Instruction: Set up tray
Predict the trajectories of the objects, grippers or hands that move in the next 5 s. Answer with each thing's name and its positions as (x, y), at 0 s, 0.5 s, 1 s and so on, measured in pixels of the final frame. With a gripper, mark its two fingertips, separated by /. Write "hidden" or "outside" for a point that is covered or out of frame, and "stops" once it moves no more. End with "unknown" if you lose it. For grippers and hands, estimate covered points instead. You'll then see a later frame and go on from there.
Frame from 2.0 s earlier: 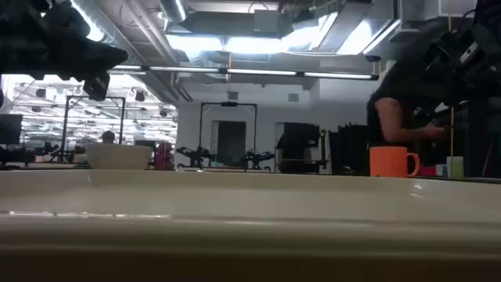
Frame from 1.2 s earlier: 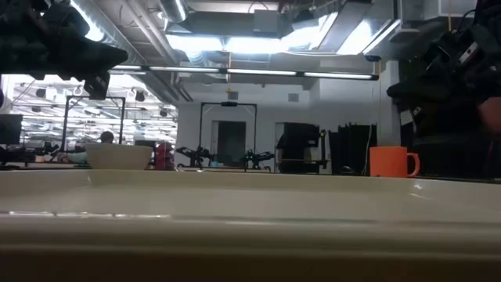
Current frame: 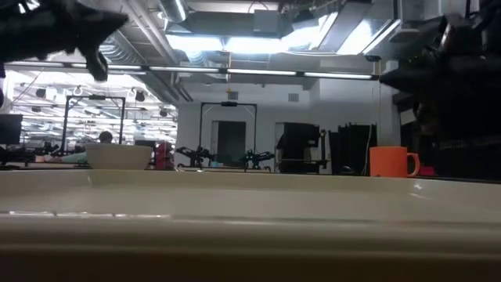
robot's left gripper: (128, 15)/(128, 15) outside outside outside outside outside outside outside outside outside (161, 20)/(161, 20)
robot's right gripper: (379, 74)/(378, 77) outside outside outside outside outside outside outside outside (338, 16)/(338, 16) (366, 77)/(366, 77)

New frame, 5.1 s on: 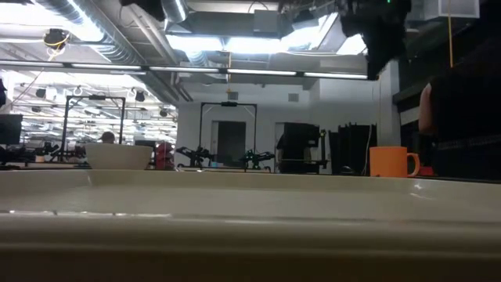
orange mug: (391, 162) (391, 162) (391, 162) (391, 162) (391, 162) (391, 162) (391, 162) (387, 162) (381, 150) (366, 112) (338, 53)
robot's left gripper: (163, 21)/(163, 21) (178, 15)/(178, 15) (178, 17)/(179, 17) (179, 20)/(179, 19) (179, 21)/(179, 21) (179, 21)/(179, 21) (179, 21)/(179, 21) (179, 21)/(179, 21) (179, 20)/(179, 20) (177, 17)/(177, 17) (174, 13)/(174, 13)
robot's right gripper: (371, 85)/(371, 85) (374, 107)/(374, 107) (367, 133)/(367, 133) (368, 135)/(368, 135) (363, 134)/(368, 135) (365, 138)/(376, 139) (365, 153)/(375, 154) (367, 154)/(370, 154) (375, 153)/(375, 153) (361, 102)/(361, 102) (352, 11)/(352, 11)

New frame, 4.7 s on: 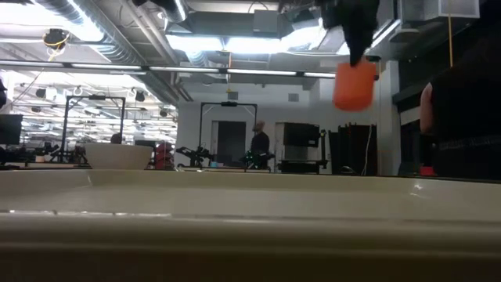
orange mug: (355, 86) (323, 24) (297, 8) (285, 5) (273, 3) (264, 1) (256, 0) (252, 0) hidden hidden (250, 2)
robot's left gripper: (174, 11)/(174, 11) outside outside outside outside outside outside outside outside outside outside
robot's right gripper: (350, 62)/(350, 62) outside outside outside outside outside outside outside outside outside outside

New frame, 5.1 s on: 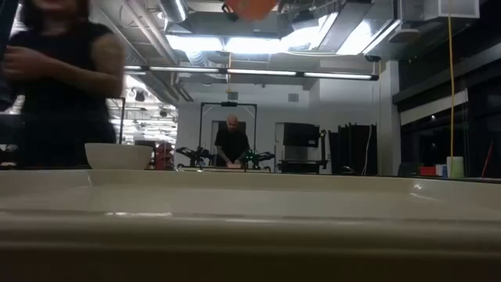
orange mug: (250, 2) (216, 24) (202, 20) (195, 33) (174, 84) (154, 124) (151, 135) (149, 146) (143, 146) stops
robot's left gripper: outside (213, 6)/(211, 2) outside (174, 27)/(173, 25) (155, 69)/(153, 66) (129, 113)/(126, 111) (127, 122)/(124, 120) (123, 131)/(120, 130) (111, 142)/(108, 140) (115, 144)/(103, 139) (116, 144)/(102, 138)

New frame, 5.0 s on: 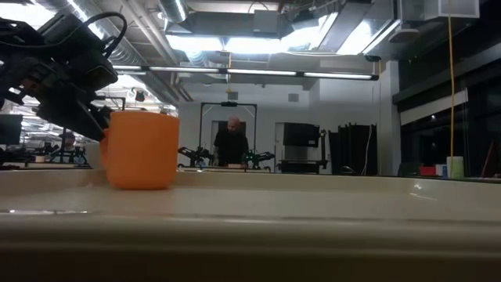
robot's left gripper: (116, 144)/(102, 138) (135, 111)/(121, 102) outside outside outside (219, 14)/(219, 1) (230, 14)/(231, 1) (231, 28)/(234, 17) (238, 41)/(241, 31) (245, 49)/(249, 37) (258, 78)/(265, 67)
robot's right gripper: outside outside outside (264, 19)/(271, 27) outside outside outside/(358, 1) (399, 7)/(392, 23) (412, 29)/(400, 45) (406, 59)/(396, 74) (406, 60)/(396, 75)

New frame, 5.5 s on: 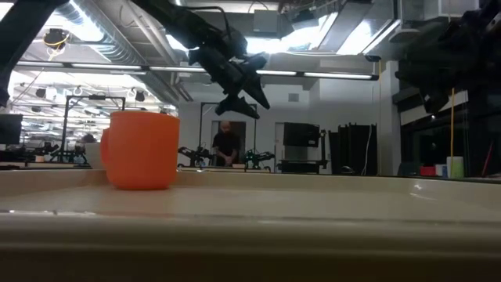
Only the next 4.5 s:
robot's left gripper: (259, 117)/(268, 107) (258, 111)/(270, 97) (249, 103)/(263, 95) (250, 137)/(263, 131) (266, 153)/(280, 147) (268, 172)/(281, 167) (267, 175)/(280, 170) (271, 174)/(284, 168) (270, 166)/(283, 159) (282, 125)/(293, 115)
robot's right gripper: (406, 59)/(396, 76) (406, 59)/(396, 76) (406, 57)/(396, 75) (408, 29)/(396, 49) (407, 23)/(396, 45) stops

